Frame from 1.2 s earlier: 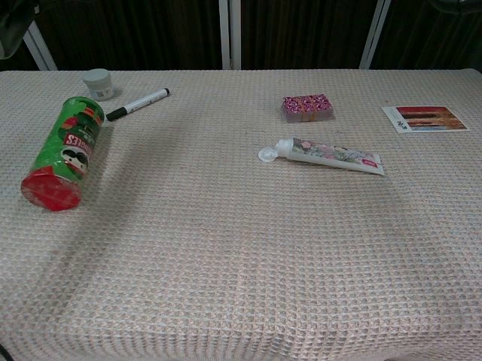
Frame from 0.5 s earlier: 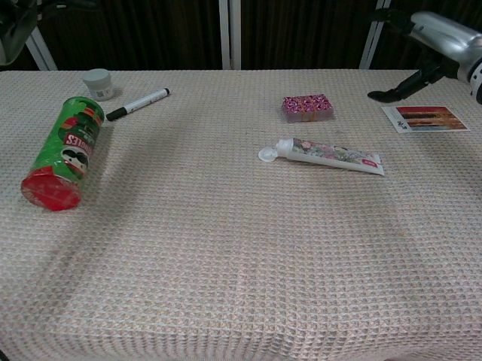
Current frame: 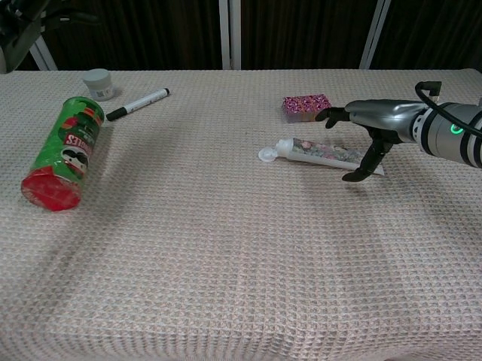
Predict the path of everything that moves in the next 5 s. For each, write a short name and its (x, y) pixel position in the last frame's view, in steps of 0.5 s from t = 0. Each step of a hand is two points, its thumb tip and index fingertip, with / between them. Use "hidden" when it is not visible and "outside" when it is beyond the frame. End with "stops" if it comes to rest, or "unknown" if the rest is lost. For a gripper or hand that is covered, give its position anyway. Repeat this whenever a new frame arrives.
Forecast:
floral toothpaste tube: (325, 156) (325, 156) (325, 156) (325, 156) (326, 155) (327, 156) (328, 156) (321, 156) (316, 149) (315, 112) (298, 50)
left robot hand: (99, 20)/(92, 0) (100, 21)/(93, 0) (99, 27)/(96, 1) (102, 30)/(99, 5) (103, 32)/(100, 7) (105, 36)/(103, 10) (106, 38)/(106, 12) (103, 40)/(105, 6) (98, 41)/(102, 3) (83, 34)/(82, 6) (102, 27)/(96, 3)
right robot hand: (343, 178)/(316, 119) (326, 179)/(304, 126) (325, 171)/(309, 135) (320, 168)/(310, 141) (323, 165)/(314, 141) (322, 165)/(316, 142) (321, 161)/(318, 140) (311, 160)/(310, 138) (304, 155)/(304, 131) (303, 116)/(307, 88) (288, 52)/(300, 17)

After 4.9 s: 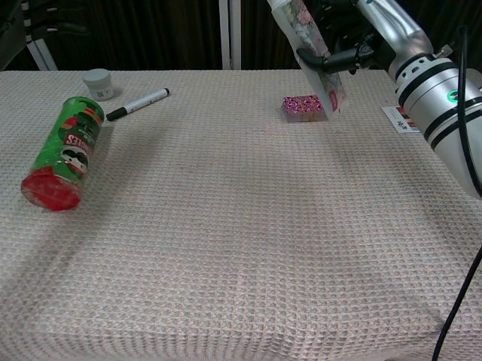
floral toothpaste tube: (309, 50) (257, 51) (245, 45) (239, 40) (230, 38) (229, 36) (235, 32) (240, 29) (262, 63) (303, 156) (290, 161)
left robot hand: (88, 30)/(83, 4) (157, 14)/(151, 1) outside outside outside outside outside outside outside outside outside
right robot hand: (298, 51)/(310, 17) (247, 54)/(260, 17) (236, 50)/(248, 12) (229, 44)/(242, 8) (218, 40)/(234, 5) (214, 35)/(236, 5) (215, 28)/(241, 3) (221, 29)/(246, 3) (246, 62)/(261, 29) (289, 160)/(285, 136) (398, 136)/(391, 61)

